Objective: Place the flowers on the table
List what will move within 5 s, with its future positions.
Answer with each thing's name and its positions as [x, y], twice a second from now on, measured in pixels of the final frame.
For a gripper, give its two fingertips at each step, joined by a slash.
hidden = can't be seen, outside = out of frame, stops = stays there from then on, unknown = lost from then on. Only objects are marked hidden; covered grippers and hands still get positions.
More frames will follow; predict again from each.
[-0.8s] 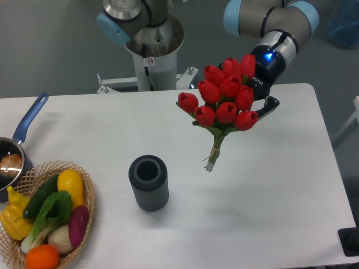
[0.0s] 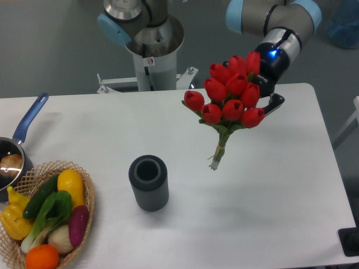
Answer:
red tulip bouquet: [228, 103] [230, 113] [231, 123] [228, 138] [223, 153] [215, 166] [215, 179] [215, 187] [214, 191] stops
gripper: [237, 127]/[215, 112] [242, 127]/[220, 114] [251, 133]/[229, 125] [254, 145]/[234, 138] [248, 151]/[230, 143] [232, 167]/[217, 158] [235, 173]/[220, 164] [239, 182]/[224, 173] [251, 184]/[225, 167] [270, 180]/[240, 164] [276, 173]/[249, 156]

